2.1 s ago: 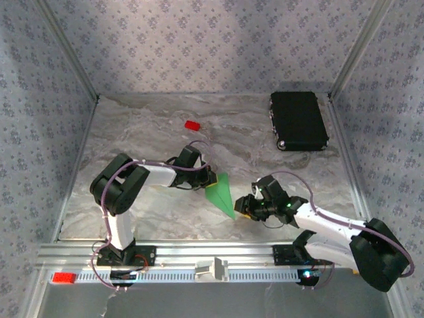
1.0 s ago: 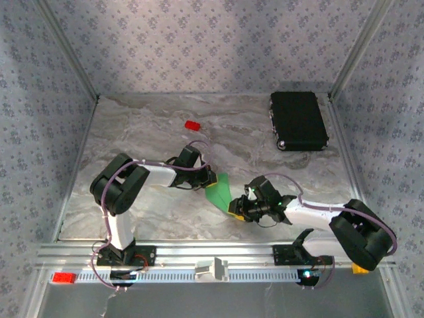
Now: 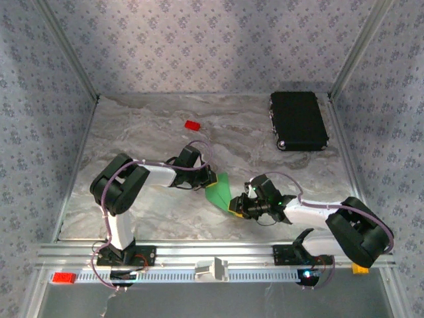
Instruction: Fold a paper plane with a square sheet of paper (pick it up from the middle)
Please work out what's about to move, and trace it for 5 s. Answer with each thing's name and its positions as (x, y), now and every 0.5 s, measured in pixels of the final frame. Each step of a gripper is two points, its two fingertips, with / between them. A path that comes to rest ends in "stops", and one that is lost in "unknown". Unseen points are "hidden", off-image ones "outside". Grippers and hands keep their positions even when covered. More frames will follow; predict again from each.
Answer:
green folded paper: (221, 194) (220, 193) (224, 187) (239, 168) (250, 162) (241, 172) (231, 183) (231, 186) stops
robot's left gripper: (216, 182)/(217, 181) (216, 182)/(217, 181) (211, 177)/(218, 174) (199, 169)/(207, 166) (179, 168)/(187, 165) (164, 172)/(172, 168) (177, 176)/(183, 173) (186, 177)/(191, 175) (192, 179)/(195, 177) (213, 177)/(216, 176) (225, 179)/(227, 179)
robot's right gripper: (228, 208)/(232, 211) (229, 208)/(231, 209) (231, 206)/(232, 206) (246, 189)/(247, 189) (255, 190)/(255, 190) (231, 202)/(239, 198) (239, 190)/(240, 190) (234, 196)/(235, 197) (226, 198)/(226, 199) (249, 183)/(250, 185) (249, 192)/(253, 194)

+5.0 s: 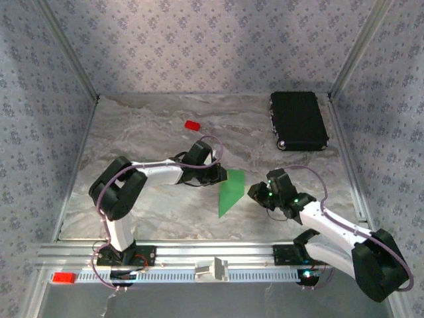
robot's left gripper: (225, 179)/(227, 179) (225, 186)/(225, 186) (224, 188)/(224, 188) (224, 188)/(224, 188) (224, 188)/(224, 188) (224, 188)/(224, 188) (224, 188)/(224, 188) (224, 188)/(224, 188) (217, 180)/(223, 178) (218, 197)/(227, 201) (218, 197)/(226, 203)
robot's right gripper: (249, 192)/(252, 195) (246, 192)/(250, 195) (241, 188)/(246, 192) (237, 188)/(241, 191) (236, 186)/(240, 190) (233, 182)/(237, 186) (234, 184)/(238, 187) (235, 187)/(236, 188) (236, 184)/(236, 185) (237, 180)/(237, 180) (237, 180)/(237, 181)

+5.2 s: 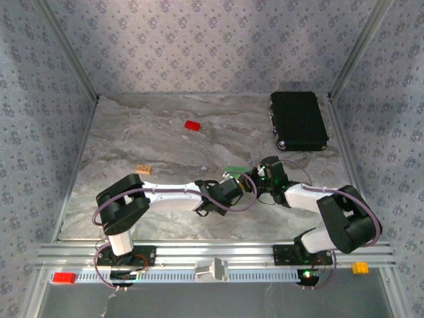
robot's left gripper: (217, 197)/(224, 202) (219, 198)/(223, 201) (220, 199)/(221, 200) (222, 201)/(223, 201) (225, 202)/(227, 203) (231, 203)/(231, 203) (233, 204)/(233, 204) (233, 203)/(233, 203) stops
robot's right gripper: (237, 180)/(237, 181) (237, 180)/(237, 181) (237, 179)/(238, 182) (251, 177)/(255, 183) (253, 184)/(258, 190) (250, 186)/(254, 191) (245, 186)/(249, 189) (236, 185)/(239, 187) (233, 183)/(235, 184) stops

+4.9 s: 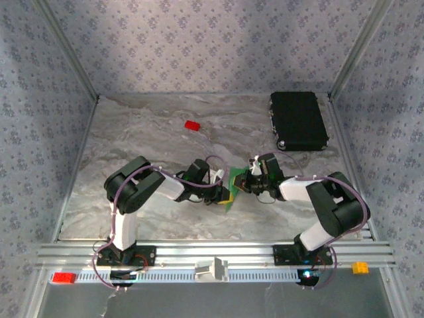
robot's left gripper: (232, 200)/(232, 200) (232, 200)/(232, 200) (232, 200)/(232, 200) (232, 200)/(232, 200) (232, 199)/(232, 199) (232, 199)/(232, 199) (231, 200)/(233, 199) (230, 201)/(231, 201) (229, 203)/(230, 203) (226, 206)/(227, 206) (225, 209)/(226, 209)

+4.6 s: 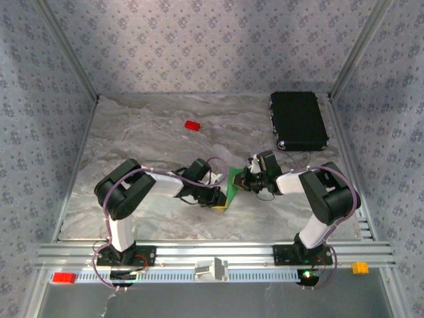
green folded paper: (235, 184) (235, 184) (235, 184) (235, 184) (234, 184) (234, 184) (234, 185) (233, 185) (232, 186) (231, 189) (229, 192)
robot's left gripper: (226, 207)/(227, 207) (224, 210)/(225, 210) (222, 202)/(224, 201) (236, 196)/(236, 196) (237, 197)/(237, 197) (232, 201)/(232, 201) (225, 209)/(225, 209) (221, 212)/(221, 212) (232, 193)/(232, 193) (232, 196)/(232, 196) (227, 203)/(227, 203)

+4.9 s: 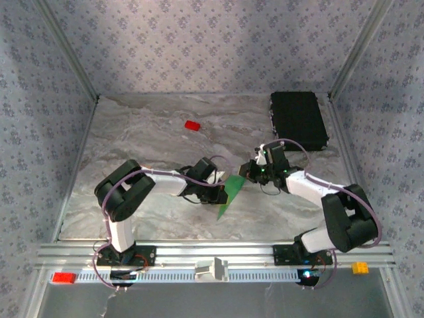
robot's left gripper: (227, 203)/(227, 203) (227, 204)/(227, 204) (227, 203)/(227, 203) (227, 203)/(227, 203) (225, 204)/(225, 204) (224, 205)/(224, 205) (227, 198)/(227, 198) (232, 200)/(232, 200) (227, 204)/(228, 204) (220, 211)/(221, 211) (215, 214)/(215, 214)
robot's right gripper: (239, 172)/(239, 173) (230, 188)/(231, 188) (232, 186)/(233, 187) (241, 178)/(242, 178) (250, 172)/(250, 172) (234, 180)/(235, 180) (236, 183)/(236, 183) stops

